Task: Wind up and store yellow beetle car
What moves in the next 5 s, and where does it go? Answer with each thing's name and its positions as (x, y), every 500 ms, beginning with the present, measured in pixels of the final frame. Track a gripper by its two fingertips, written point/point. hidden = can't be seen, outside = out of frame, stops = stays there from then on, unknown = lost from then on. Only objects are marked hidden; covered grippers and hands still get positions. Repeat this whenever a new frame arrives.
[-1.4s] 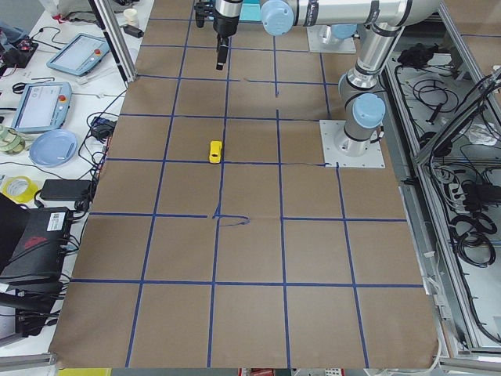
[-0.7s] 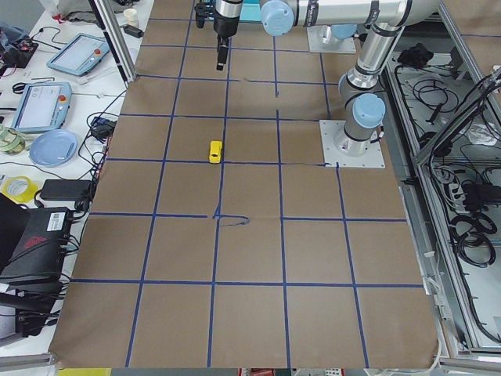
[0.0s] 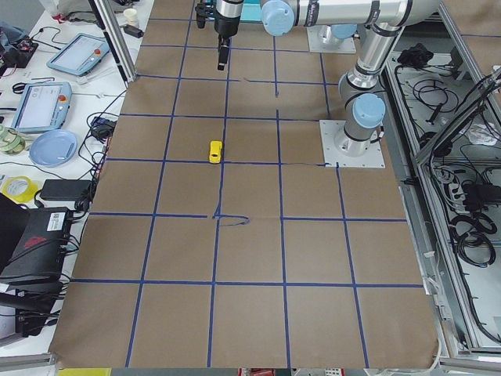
robot's left gripper: (221, 70)/(221, 54) (220, 70)/(220, 54) (220, 71)/(220, 54) (219, 71)/(219, 55) (219, 71)/(219, 55) (220, 71)/(220, 55) (219, 72)/(221, 56) (220, 71)/(223, 55) (214, 77)/(222, 63) (208, 103)/(227, 94) (203, 126)/(225, 124)

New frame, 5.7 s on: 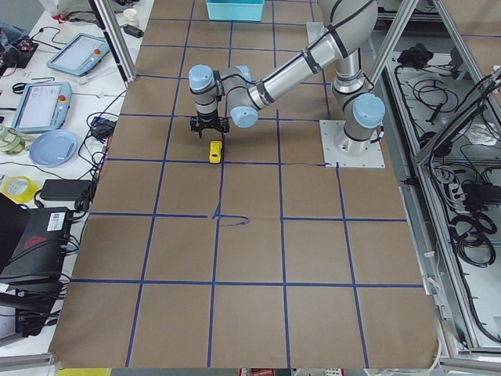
yellow beetle toy car: (215, 151) (215, 151) (215, 151) (215, 151) (215, 152) (215, 156) (215, 161) (216, 166) (216, 170) (215, 148) (214, 109)
robot's left gripper: (203, 137)/(223, 138) (206, 143)/(224, 143) (208, 145)/(225, 145) (209, 148)/(222, 148) (210, 150)/(221, 150) (211, 151)/(220, 151) (212, 161)/(222, 160) (212, 165)/(222, 165) (212, 168)/(222, 168) (210, 169)/(221, 169) (205, 168)/(225, 167)

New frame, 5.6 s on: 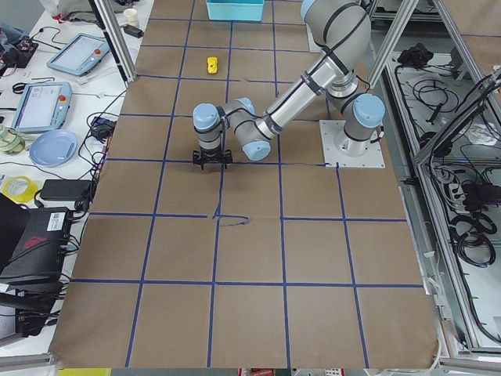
yellow beetle toy car: (212, 65) (211, 44) (211, 25) (211, 25) (211, 25) hidden hidden hidden (210, 24) hidden hidden
robot's left gripper: (204, 168)/(225, 167) (203, 168)/(224, 167) (202, 168)/(224, 167) (196, 161)/(217, 156) (195, 126)/(214, 119) (207, 101)/(221, 89) (217, 74)/(227, 61) (227, 66)/(232, 52) (234, 59)/(237, 44) stops
robot's right gripper: outside outside outside outside (221, 9)/(206, 4) (216, 18)/(201, 14) (217, 25)/(202, 22) (218, 27)/(204, 25) (214, 27)/(207, 25) (217, 12)/(209, 10) outside

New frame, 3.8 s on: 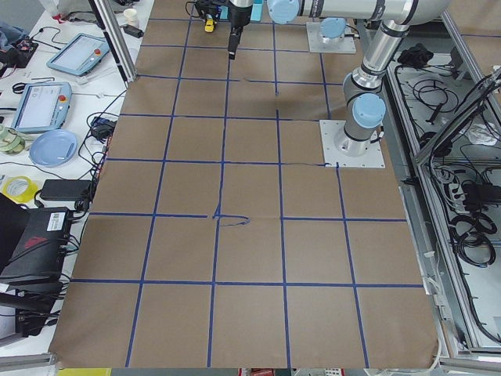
robot's right gripper: (215, 28)/(208, 26) (215, 20)/(207, 19) outside outside outside outside (242, 3)/(235, 3) (242, 2)/(230, 3) outside outside outside

